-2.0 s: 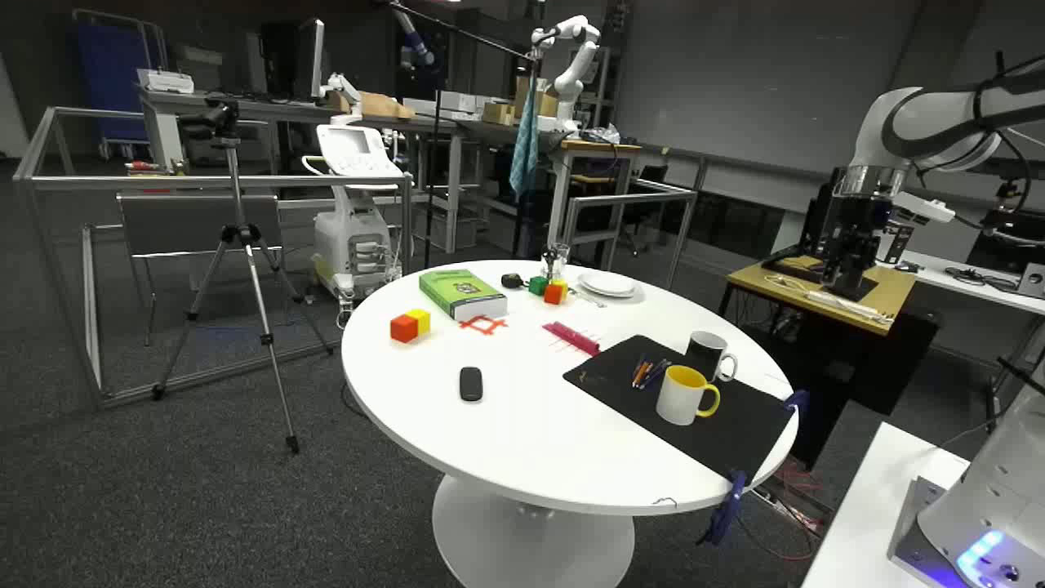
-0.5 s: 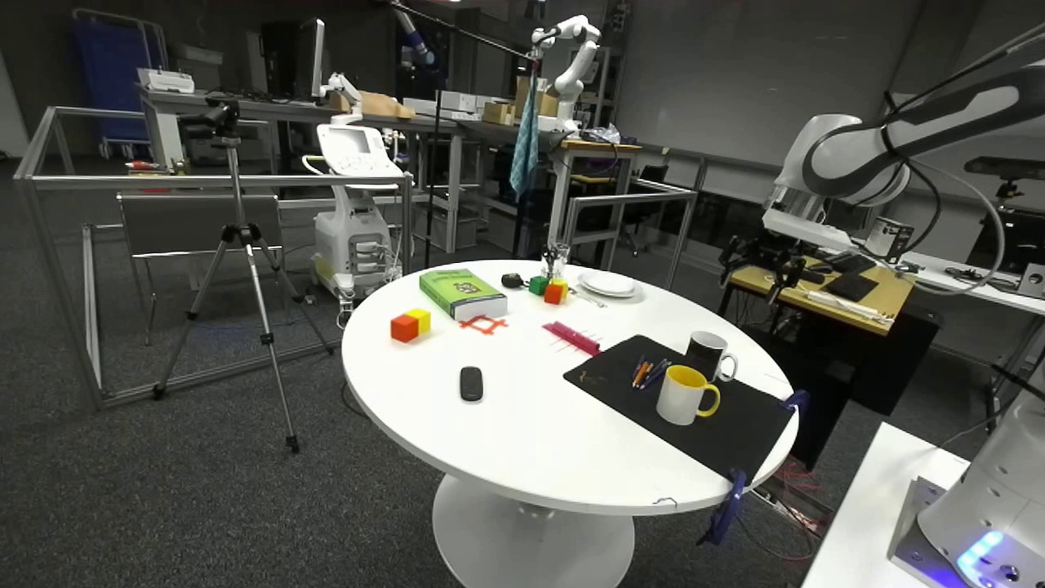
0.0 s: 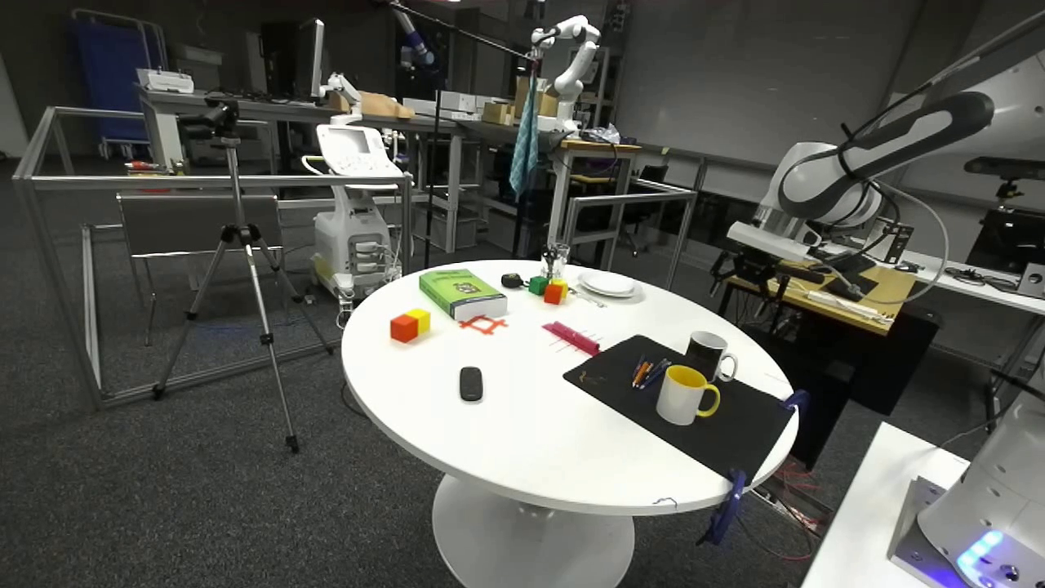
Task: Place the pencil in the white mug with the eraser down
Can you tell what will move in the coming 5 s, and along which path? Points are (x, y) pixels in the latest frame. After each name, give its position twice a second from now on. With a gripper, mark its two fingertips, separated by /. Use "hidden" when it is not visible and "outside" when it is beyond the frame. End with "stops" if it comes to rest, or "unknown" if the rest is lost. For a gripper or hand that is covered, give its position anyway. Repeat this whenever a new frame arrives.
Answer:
gripper: (754, 315)/(714, 297) (744, 320)/(708, 301) (741, 323)/(705, 305) (721, 340)/(687, 321) (708, 355)/(673, 337) (698, 367)/(664, 352) (698, 370)/(664, 355) (699, 382)/(663, 369) (693, 382)/(658, 369) stops

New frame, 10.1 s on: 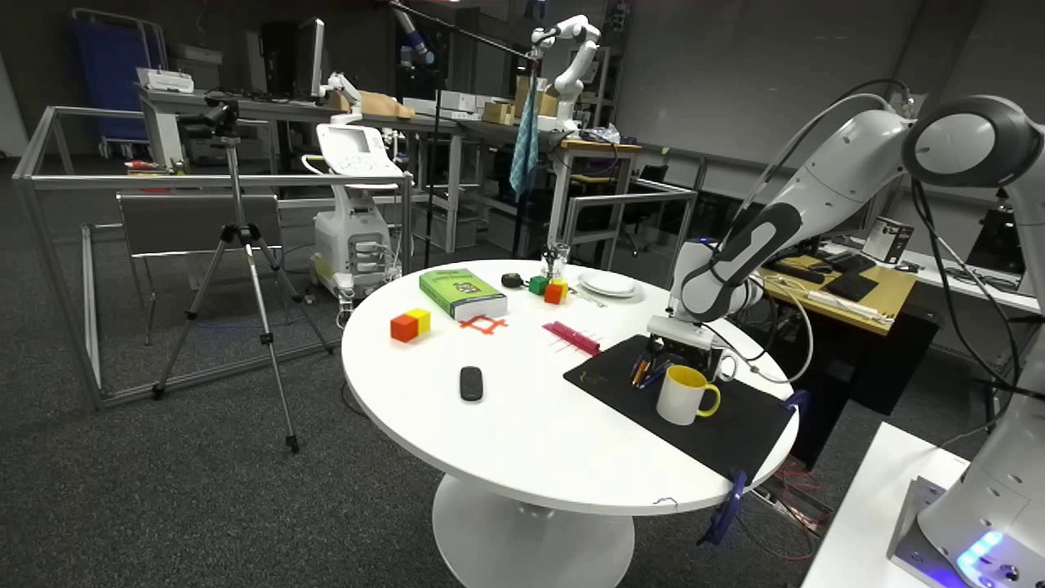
blue pencil: (656, 374) (656, 374) (656, 374) (656, 374) (656, 375) (659, 379) (663, 380) (664, 379) (661, 373) (656, 359) (660, 337)
gripper: (690, 381)/(655, 369) (691, 383)/(656, 371) (693, 385)/(657, 373) (692, 385)/(657, 374) (692, 385)/(656, 375) (691, 385)/(658, 377) (680, 386)/(667, 383) (674, 384)/(671, 383) (669, 376)/(666, 375) (661, 357)/(658, 356) (660, 329)/(657, 328)

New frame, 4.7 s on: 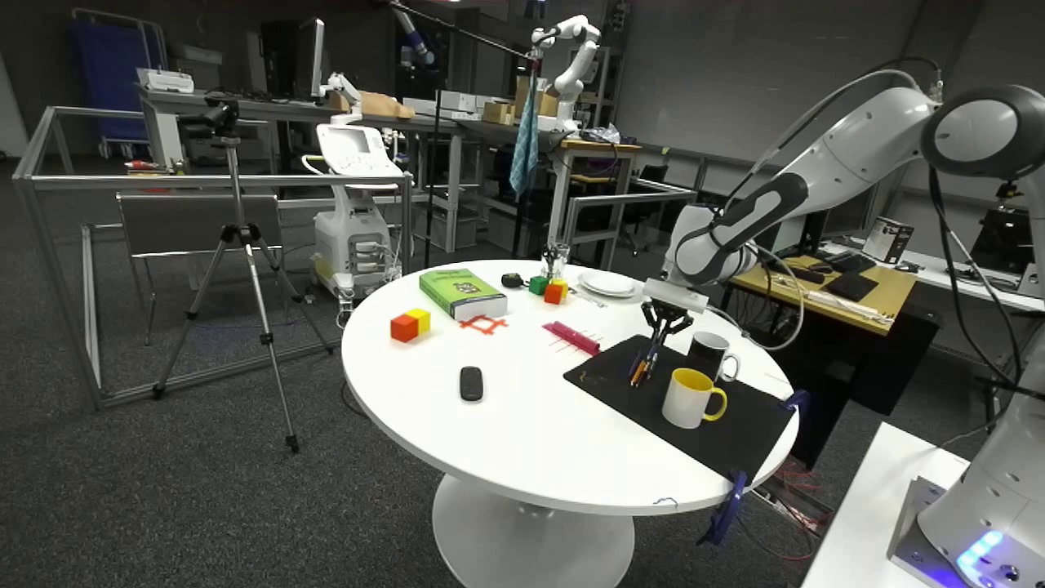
blue pencil: (655, 351) (665, 325) (679, 319) (688, 320) (696, 322) (703, 324) (709, 327) (711, 328) (712, 332) (718, 340) (718, 347)
gripper: (658, 345)/(655, 343) (666, 323)/(663, 321) (679, 320)/(676, 319) (688, 325)/(685, 324) (694, 333)/(691, 331) (700, 339)/(697, 338) (709, 343)/(705, 341) (711, 341)/(707, 339) (712, 342)/(708, 340) (722, 352)/(718, 350) (725, 357)/(721, 355)

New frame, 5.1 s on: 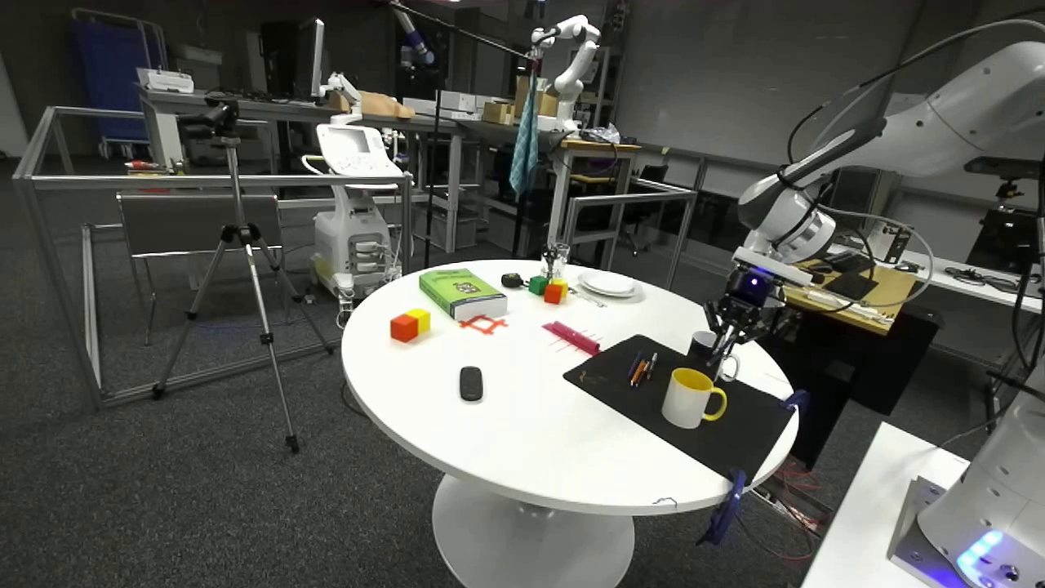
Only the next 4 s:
blue pencil: (717, 348) (702, 352) (697, 358) (696, 366) (695, 376) (689, 386) stops
gripper: (722, 358)/(718, 356) (707, 362)/(703, 360) (701, 363)/(697, 361) (700, 370)/(696, 369) (699, 379)/(695, 377) (705, 383)/(692, 379) (717, 379)/(680, 368) (728, 342)/(686, 328) (750, 319)/(709, 307)

